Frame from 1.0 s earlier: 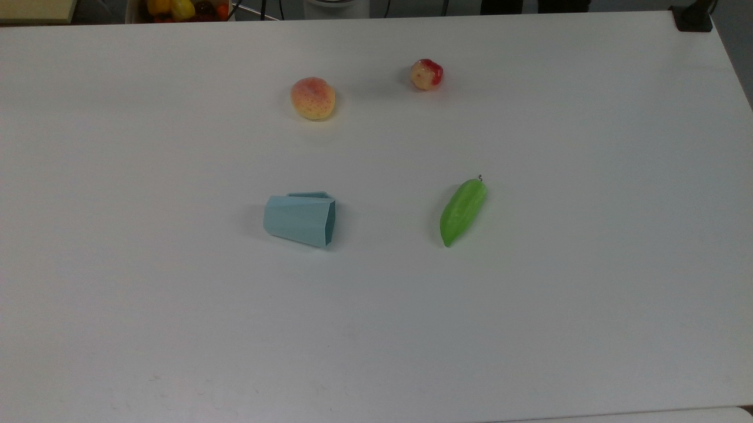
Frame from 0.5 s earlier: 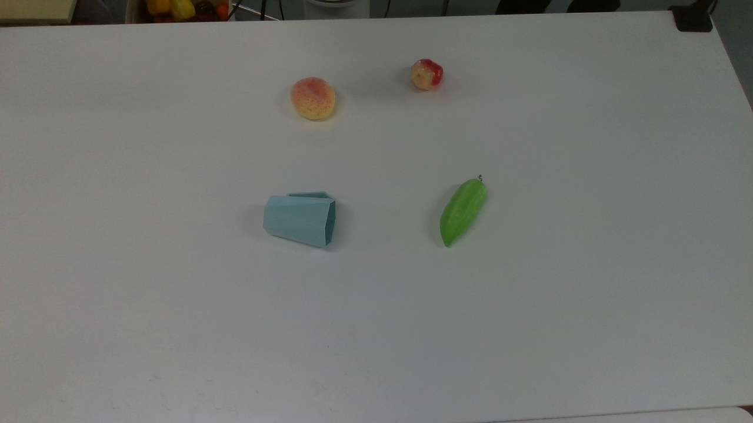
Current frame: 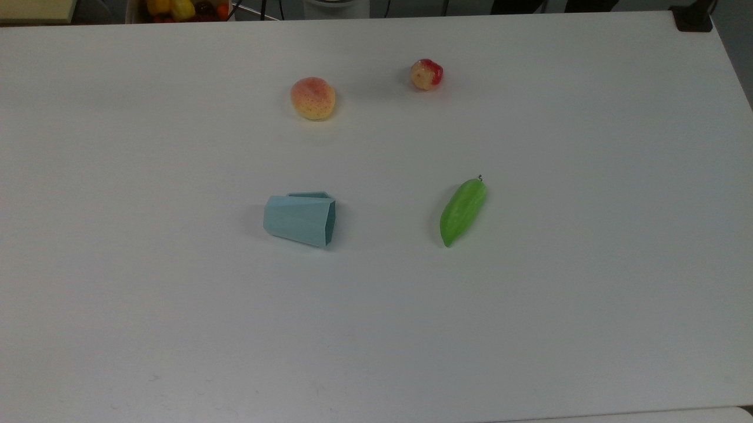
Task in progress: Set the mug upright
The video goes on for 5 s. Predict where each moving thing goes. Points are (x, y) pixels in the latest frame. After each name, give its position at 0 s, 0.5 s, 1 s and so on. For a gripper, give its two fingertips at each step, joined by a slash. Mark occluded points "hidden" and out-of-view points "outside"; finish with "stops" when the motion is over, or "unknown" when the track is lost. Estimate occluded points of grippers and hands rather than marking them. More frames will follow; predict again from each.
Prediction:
light blue hexagonal mug: (301, 219) (301, 219) (301, 219) (301, 219) (301, 219) (301, 219) (298, 218) (289, 218) (285, 222) (313, 196) (298, 141)
gripper: outside (277, 7)/(346, 2) (289, 56)/(354, 57) (303, 114)/(362, 128) (304, 161)/(355, 184) (300, 188)/(346, 213) (284, 196)/(329, 221) (263, 199)/(298, 219) (262, 204)/(272, 210) (293, 187)/(298, 189) (277, 145)/(282, 146)

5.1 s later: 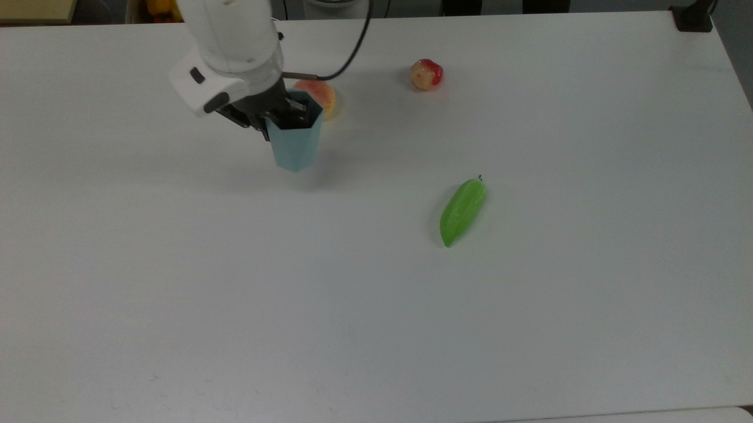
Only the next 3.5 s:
light blue hexagonal mug: (294, 130) (281, 110) (284, 117) (287, 144) (284, 147) (286, 153) stops
gripper: (270, 137)/(275, 138) (255, 115)/(260, 115) (263, 123)/(268, 123) (265, 153)/(269, 153) (249, 155)/(277, 155) (224, 129)/(282, 128) (249, 36)/(315, 44) outside

